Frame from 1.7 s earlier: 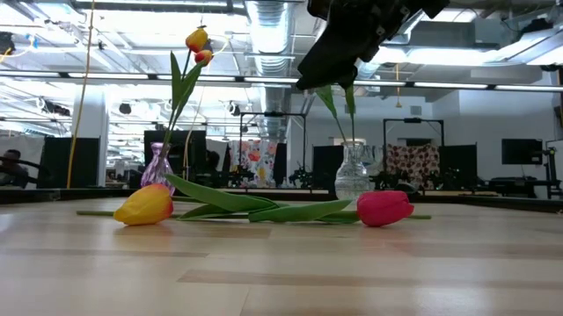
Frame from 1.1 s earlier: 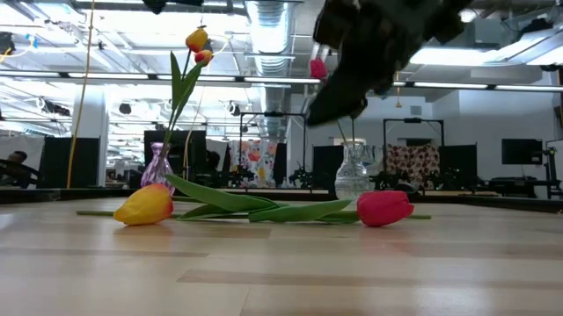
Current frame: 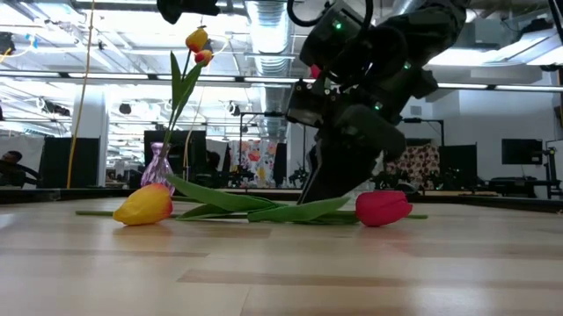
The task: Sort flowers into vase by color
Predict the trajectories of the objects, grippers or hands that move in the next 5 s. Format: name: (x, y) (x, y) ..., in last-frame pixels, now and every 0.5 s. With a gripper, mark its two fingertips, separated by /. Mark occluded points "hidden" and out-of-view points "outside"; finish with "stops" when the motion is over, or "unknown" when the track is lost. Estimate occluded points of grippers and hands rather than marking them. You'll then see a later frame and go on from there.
yellow-orange tulip: (229, 204) (229, 201) (212, 162) (199, 84) (222, 41) (244, 47) (238, 39) (236, 31) (235, 29) (235, 29) (231, 27)
robot's left gripper: (217, 11)/(215, 3) (216, 11)/(215, 3) (212, 1)/outside outside outside outside outside outside outside outside outside
robot's right gripper: (301, 220)/(298, 220) (296, 215)/(295, 215) (266, 178)/(266, 178) (211, 95)/(212, 96) (211, 27)/(212, 28) (229, 5)/(230, 6) outside outside stops

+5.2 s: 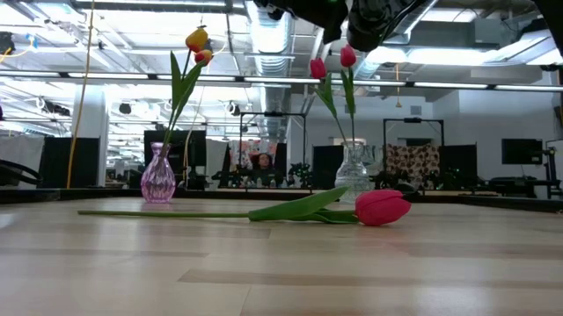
yellow-orange tulip: (229, 25) (179, 23) (141, 39) (149, 43) (157, 46) (161, 46) (166, 48) (166, 55) (170, 62) (170, 76) (167, 89)
robot's left gripper: outside outside outside (158, 1)/outside (161, 24)/(163, 23) (166, 46)/(167, 45) (170, 42)/(171, 41) (169, 49)/(170, 48) (172, 71)/(173, 70) (172, 75)/(176, 72) (161, 65)/(168, 62)
robot's right gripper: outside outside (200, 24)/(210, 34) (199, 28)/(210, 37) (199, 28)/(210, 37) (199, 27)/(210, 37) (199, 27)/(210, 37) (199, 27)/(210, 37) (199, 27)/(210, 37) (199, 29)/(210, 38) (199, 46)/(209, 54)

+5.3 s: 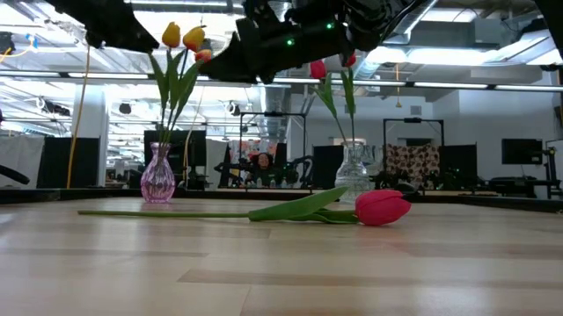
pink-red tulip: (293, 210) (293, 210) (293, 210) (294, 210) (295, 209) (297, 208) (283, 152) (265, 99) (250, 61) (236, 31) (234, 24)
robot's left gripper: (152, 54)/(158, 50) (153, 50)/(157, 45) (153, 49)/(157, 46) (154, 49)/(157, 46) (153, 52)/(155, 49) (153, 52)/(155, 48) (152, 2)/outside outside outside outside outside
robot's right gripper: (201, 67)/(210, 73) (235, 107)/(241, 117) (256, 124)/(260, 140) (244, 174)/(250, 182) (263, 231)/(267, 231) (269, 231)/(270, 231) (272, 152)/(272, 152) (260, 106)/(259, 104) (246, 69)/(245, 66) (233, 33)/(233, 30) (230, 25)/(230, 22)

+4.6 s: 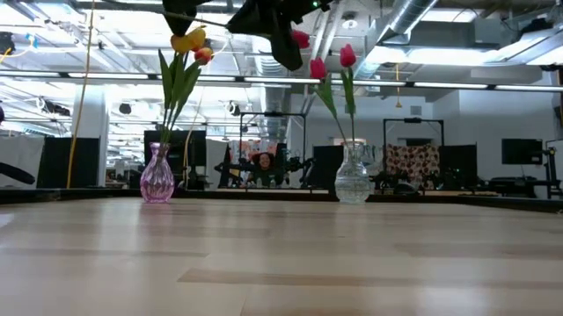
yellow-orange tulip: (172, 91) (163, 88) stops
pink-red tulip: (234, 27) (234, 24) (241, 17) (266, 6) (273, 2) (269, 1) (235, 1) (171, 9) (152, 19) (166, 24) (168, 24)
robot's left gripper: outside outside outside outside outside (199, 7)/outside outside outside (204, 8)/(204, 8) outside outside
robot's right gripper: (232, 31)/(232, 27) (230, 25)/(230, 22) (230, 23)/(229, 19) (228, 12)/(227, 8) outside outside outside (218, 0)/outside outside outside outside

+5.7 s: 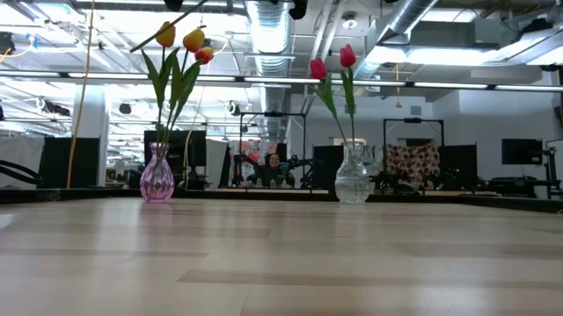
pink-red tulip: (171, 25) hidden (350, 19) (353, 39) (348, 55) (337, 80) (332, 92) stops
robot's left gripper: outside outside outside outside outside outside outside outside outside (158, 5)/(158, 5) (164, 24)/(164, 24)
robot's right gripper: outside outside outside (346, 23)/(348, 23) (342, 59)/(343, 59) (333, 87)/(334, 86) (332, 106)/(333, 106) (331, 106)/(335, 105) (337, 93)/(342, 92) (385, 72)/(389, 73) (384, 91)/(386, 97)

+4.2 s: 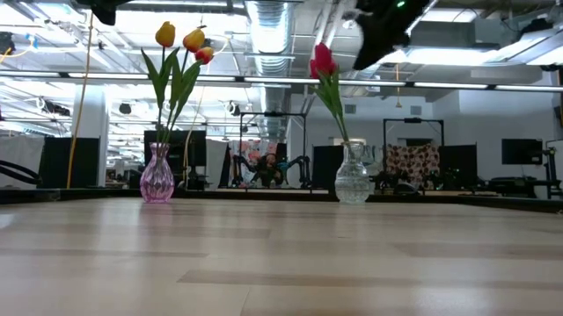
robot's left gripper: outside (162, 11)/(162, 11) (163, 44)/(163, 44) (148, 64)/(148, 64) (146, 86)/(146, 86) (146, 86)/(146, 86) (147, 85)/(147, 85) (147, 87)/(147, 87) (147, 88)/(147, 88) (147, 88)/(147, 88) (142, 84)/(142, 84)
robot's right gripper: (351, 72)/(356, 72) (383, 81)/(387, 84) (393, 103)/(394, 109) (409, 111)/(409, 118) (412, 104)/(411, 111) (428, 93)/(425, 100) (428, 106)/(428, 112) (430, 102)/(428, 109) (433, 99)/(430, 105) stops

